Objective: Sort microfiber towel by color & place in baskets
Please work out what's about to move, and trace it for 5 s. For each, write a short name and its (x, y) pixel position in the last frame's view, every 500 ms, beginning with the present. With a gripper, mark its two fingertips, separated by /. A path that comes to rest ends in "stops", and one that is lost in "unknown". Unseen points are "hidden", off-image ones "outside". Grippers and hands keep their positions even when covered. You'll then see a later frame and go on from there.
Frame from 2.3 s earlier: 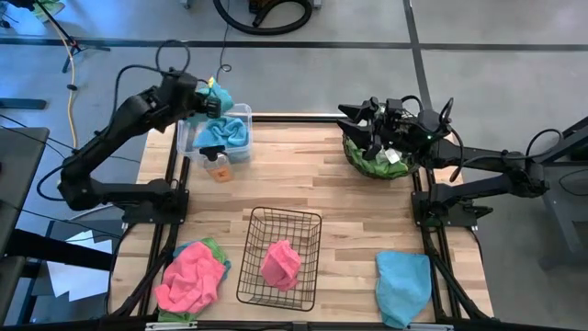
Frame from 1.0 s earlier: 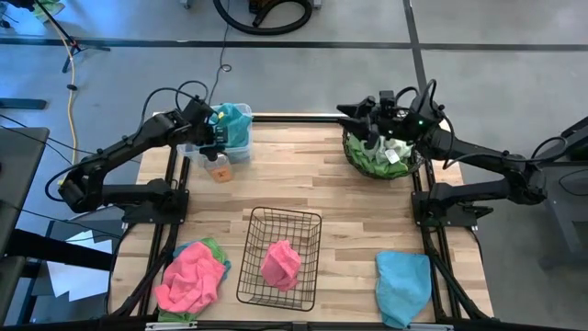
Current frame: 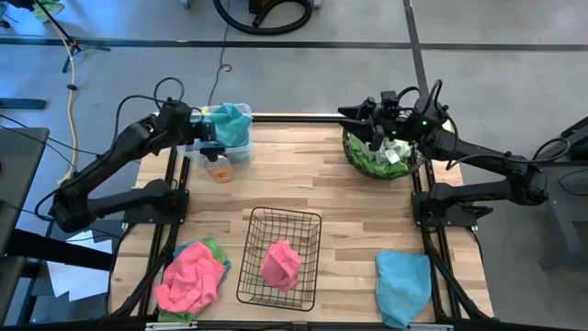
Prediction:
robot's left gripper: (201, 130)/(209, 130) (203, 115)/(210, 114) (211, 113)/(219, 113) (212, 142)/(220, 141) (211, 153)/(219, 151) (212, 127)/(220, 125) (209, 140)/(218, 137) (213, 143)/(222, 140) (210, 103)/(218, 102) (212, 111)/(218, 113) (221, 102)/(227, 102)
robot's right gripper: (339, 121)/(338, 110) (345, 118)/(341, 106) (345, 114)/(341, 104) (345, 114)/(341, 105) (345, 114)/(341, 105) (345, 115)/(340, 106) (345, 115)/(340, 106) (345, 115)/(340, 106) (348, 112)/(343, 102) stops

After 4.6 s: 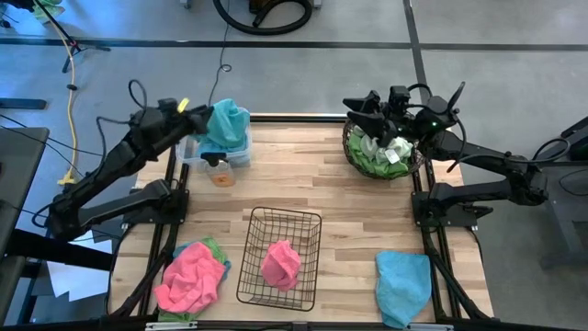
teal microfiber towel: (223, 123) (220, 128) (220, 128) (220, 128) (220, 128) (219, 131) (216, 138) stops
robot's left gripper: (208, 107)/(214, 108) (222, 104)/(228, 104) (214, 99)/(222, 100) (209, 102)/(222, 103) (213, 110)/(224, 112) (210, 111)/(211, 111) (204, 138)/(204, 138) (214, 137)/(214, 137) (214, 142)/(216, 143) (210, 117)/(220, 117) (211, 101)/(220, 102)
robot's right gripper: (347, 113)/(343, 101) (346, 110)/(343, 100) (344, 112)/(341, 103) (342, 114)/(339, 105) (342, 114)/(339, 105) (341, 114)/(339, 105) (342, 114)/(339, 105) (340, 116)/(338, 107) (338, 118)/(337, 110) stops

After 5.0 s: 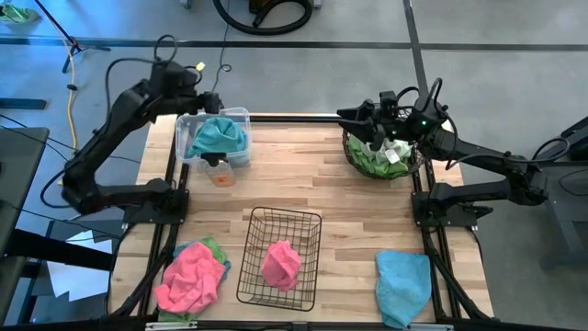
light blue microfiber towel: (403, 286) (403, 286) (403, 286) (403, 286) (403, 286) (404, 287) (393, 269) (364, 221) (329, 173) (299, 153) (296, 154)
robot's left gripper: (211, 101)/(220, 102) (227, 123)/(227, 130) (229, 132)/(226, 141) (218, 115)/(218, 126) (220, 117)/(220, 128) (220, 117)/(220, 128) (211, 114)/(211, 125) (205, 110)/(205, 120) (235, 124)/(237, 134) (266, 140)/(266, 155) (288, 149)/(287, 165)
robot's right gripper: (339, 122)/(337, 112) (341, 136)/(335, 125) (341, 144)/(334, 133) (351, 233)/(352, 227) (389, 287)/(403, 280) (391, 289)/(407, 281) (393, 284)/(400, 278) (371, 244)/(371, 244) (330, 172)/(330, 172) (298, 155)/(298, 155) (292, 154)/(292, 154)

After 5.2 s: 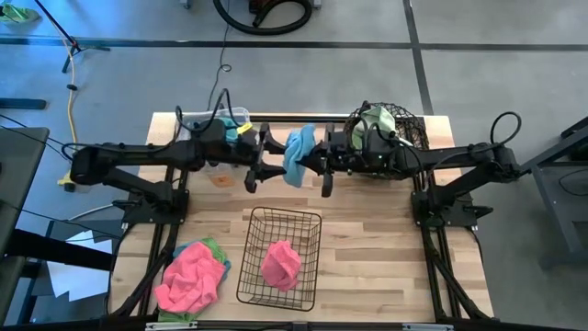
light blue microfiber towel: (299, 154) (272, 135) (245, 115) (225, 120) (218, 133) stops
robot's left gripper: (295, 155)/(292, 170) (300, 159)/(298, 163) (261, 119)/(261, 119) (211, 121)/(211, 121) (207, 138)/(207, 138) (213, 142)/(214, 142) (219, 148)/(221, 148) (213, 141)/(221, 141) (207, 132)/(216, 130) (210, 126)/(218, 124) (205, 126)/(215, 126)
robot's right gripper: (292, 156)/(292, 156) (291, 160)/(291, 158) (310, 145)/(316, 131) (320, 129)/(328, 116) (321, 131)/(329, 119) (320, 139)/(327, 129) (319, 149)/(325, 139) stops

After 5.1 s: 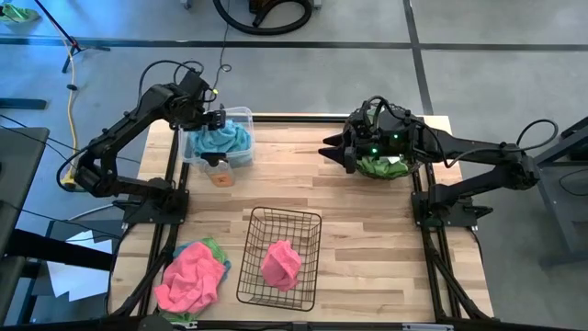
robot's left gripper: (204, 129)/(215, 128) (202, 124)/(218, 125) (227, 123)/(238, 129) (231, 148)/(231, 161) (224, 159)/(219, 170) (220, 160)/(217, 166) (219, 161)/(215, 166) (229, 178)/(224, 190) (217, 235)/(211, 251) (204, 264)/(199, 284) (202, 267)/(202, 279)
robot's right gripper: (319, 151)/(323, 142) (320, 147)/(325, 137) (345, 135)/(347, 121) (350, 148)/(349, 135) (350, 146)/(350, 137) (359, 152)/(358, 142) (361, 152)/(360, 143) (359, 146)/(359, 138) (360, 155)/(358, 145) (361, 168)/(360, 157) (363, 171)/(362, 160)

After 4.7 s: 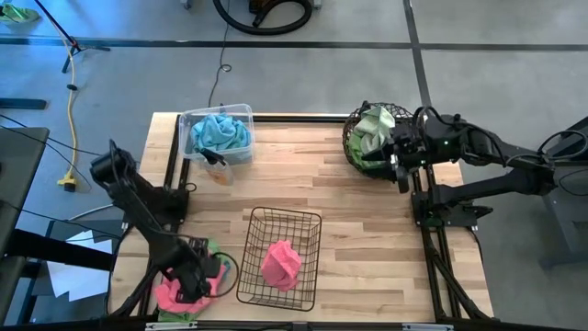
pink microfiber towel: (190, 281) (205, 273) (221, 264) (263, 252) (288, 258) (288, 256) stops
robot's left gripper: (201, 267)/(197, 286) (199, 275)/(198, 276) (194, 255)/(194, 255) (258, 244)/(258, 244) (277, 248)/(277, 248) (280, 248)/(280, 249) (269, 227)/(264, 240) (264, 149)/(266, 167) (204, 193)/(207, 208) (197, 247)/(198, 263) (183, 253)/(189, 267)
robot's right gripper: (362, 171)/(362, 160) (365, 171)/(364, 160) (369, 170)/(368, 158) (369, 169)/(367, 156) (370, 169)/(368, 156) (369, 164)/(367, 150) (369, 163)/(367, 150) (360, 158)/(359, 144) (342, 176)/(340, 164) (330, 189)/(330, 180) (323, 188)/(325, 180)

